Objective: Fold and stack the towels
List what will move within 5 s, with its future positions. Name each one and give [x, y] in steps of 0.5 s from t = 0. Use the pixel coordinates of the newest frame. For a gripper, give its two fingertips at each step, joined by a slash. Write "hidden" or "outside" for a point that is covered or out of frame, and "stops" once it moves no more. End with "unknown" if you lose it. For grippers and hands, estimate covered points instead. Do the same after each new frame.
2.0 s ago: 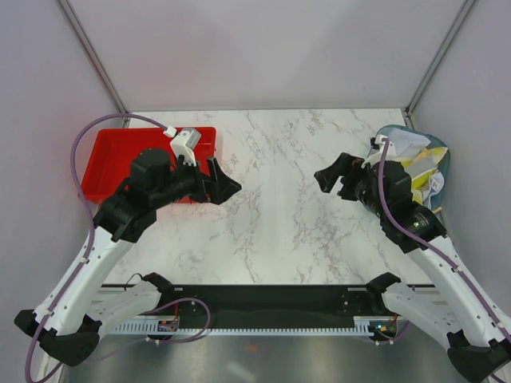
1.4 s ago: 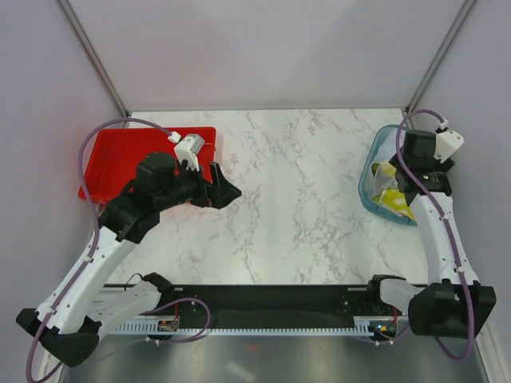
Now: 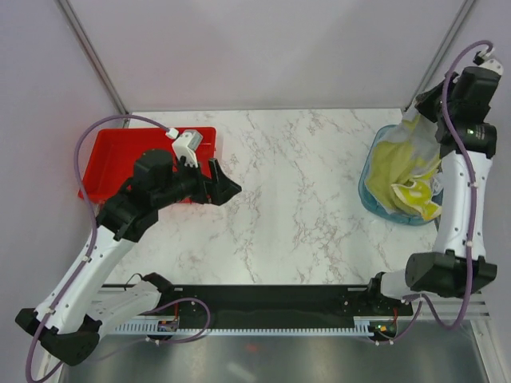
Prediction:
yellow crocodile towel: [406, 177] [343, 192] [281, 206] [277, 207] [279, 206] [272, 201] [263, 194] [253, 188] [244, 181] [235, 175] [225, 168]
grey and yellow towel: [403, 158] [347, 186] [290, 215] [285, 216] [284, 214] [290, 209] [298, 204] [306, 198] [315, 192] [323, 187] [331, 181]
robot's left gripper: [218, 183]/[240, 187] [213, 170]/[236, 175] [216, 207]/[237, 208] [225, 212]/[245, 213] [231, 190]/[250, 187] [236, 186]/[252, 191] [239, 190]/[251, 196] [238, 189]/[248, 195] [242, 192]/[243, 193] [235, 162]/[235, 162] [210, 111]/[210, 111]
robot's right gripper: [421, 98]/[421, 98] [302, 131]/[302, 131] [279, 203]/[290, 205] [280, 184]/[292, 182] [289, 228]/[301, 225] [288, 237]/[299, 235] [285, 240]/[292, 238] [286, 239]/[292, 238] [287, 244]/[292, 243] [303, 201]/[303, 201] [347, 142]/[347, 142]

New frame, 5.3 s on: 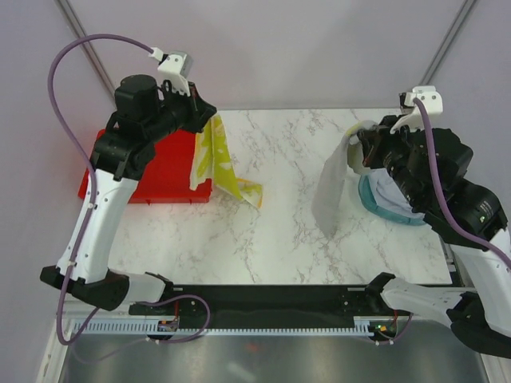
yellow crocodile towel: [219, 164] [225, 174] [232, 184] [239, 194] [245, 204] [252, 214] [258, 224] [259, 229] [255, 231] [255, 233] [260, 229]
grey and yellow towel: [337, 177] [349, 176] [360, 175] [372, 175] [384, 174] [396, 173] [408, 172] [414, 172] stops
robot's left gripper: [216, 108]/[216, 108] [255, 134]/[255, 134] [282, 140]/[282, 140] [283, 160]/[283, 160] [275, 169]/[275, 169] [267, 173]/[267, 173] [272, 211]/[272, 211] [231, 245]/[231, 245] [225, 252]/[225, 252] stops
robot's right gripper: [360, 130]/[360, 130] [326, 170]/[326, 170] [463, 69]/[463, 69] [420, 123]/[420, 123] [385, 127]/[385, 127] [377, 144]/[393, 150] [317, 143]/[330, 141] [267, 202]/[278, 199] [244, 228]/[251, 221] [243, 236]/[251, 229] [243, 235]/[250, 229]

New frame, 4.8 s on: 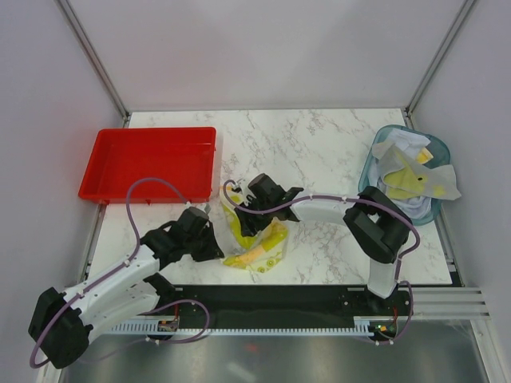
yellow crocodile towel: [255, 233] [271, 222] [283, 213] [281, 212] [281, 211] [281, 211] [284, 207] [293, 200] [293, 193] [281, 184] [281, 193]
robot's left gripper: [222, 255]/[222, 255] [229, 238]/[229, 238] [241, 233]/[241, 233] [242, 235]/[242, 235] [242, 235]/[242, 235] [242, 235]/[242, 235] [249, 199]/[249, 199] [236, 154]/[236, 154] [254, 130]/[254, 130] [255, 116]/[255, 116] [251, 145]/[251, 145]
robot's right gripper: [243, 234]/[251, 227] [276, 202]/[276, 202] [281, 198]/[290, 197] [293, 200]/[303, 198] [293, 216]/[301, 214] [297, 219]/[300, 218] [304, 186]/[304, 186] [343, 141]/[343, 141] [308, 117]/[308, 117] [305, 125]/[305, 125] [309, 137]/[309, 137]

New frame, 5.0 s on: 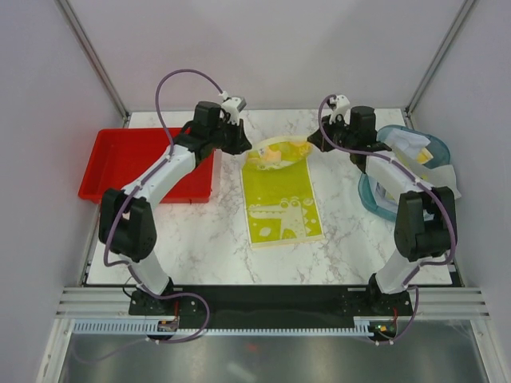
yellow crocodile towel: [281, 194] [283, 209] [283, 210] [284, 210] [285, 210] [285, 211] [285, 211] [285, 211] [286, 211] stops
robot's left gripper: [251, 146]/[251, 146] [254, 182]/[254, 182] [256, 202]/[256, 202] [255, 218]/[257, 220] [247, 221]/[259, 224] [244, 235]/[256, 235] [247, 241]/[258, 240] [253, 239]/[256, 239] [255, 239]/[255, 239] [257, 236]/[257, 236] [258, 249]/[258, 249]
robot's right gripper: [310, 139]/[310, 139] [313, 173]/[313, 173] [311, 198]/[311, 198] [317, 209]/[319, 209] [321, 216]/[327, 217] [319, 228]/[322, 230] [319, 229]/[324, 232] [323, 230]/[323, 230] [324, 230]/[324, 230] [327, 226]/[327, 226] [327, 229]/[330, 230]

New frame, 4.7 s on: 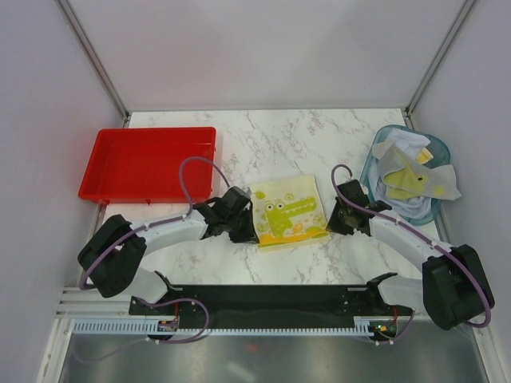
robot's left gripper: [258, 241]/[258, 241] [259, 249]/[259, 249] [259, 249]/[259, 249] [260, 248]/[260, 248] [260, 256]/[262, 256] [253, 207]/[264, 206] [249, 194]/[254, 193] [247, 171]/[258, 174] [248, 172]/[256, 175] [250, 174]/[257, 177] [253, 179]/[254, 179]
robot's right gripper: [327, 228]/[329, 229] [325, 230]/[329, 232] [322, 232]/[324, 233] [326, 224]/[326, 224] [330, 241]/[330, 241] [314, 196]/[319, 197] [313, 189]/[317, 189] [310, 170]/[319, 170] [311, 180]/[318, 179] stops

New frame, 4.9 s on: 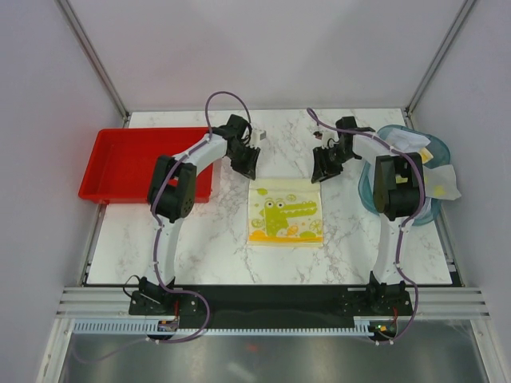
robot's left gripper: [252, 178]/[255, 179] [252, 166]/[257, 168] [240, 170]/[250, 171] [248, 224]/[254, 224] [252, 225]/[254, 225] [252, 226]/[252, 226] [251, 225]/[251, 225] [248, 227]/[253, 228] [248, 226]/[253, 226] stops
robot's right gripper: [312, 182]/[318, 181] [315, 172]/[316, 172] [324, 168]/[333, 170] [321, 224]/[329, 226] [320, 224]/[326, 225] [321, 223]/[321, 223] stops

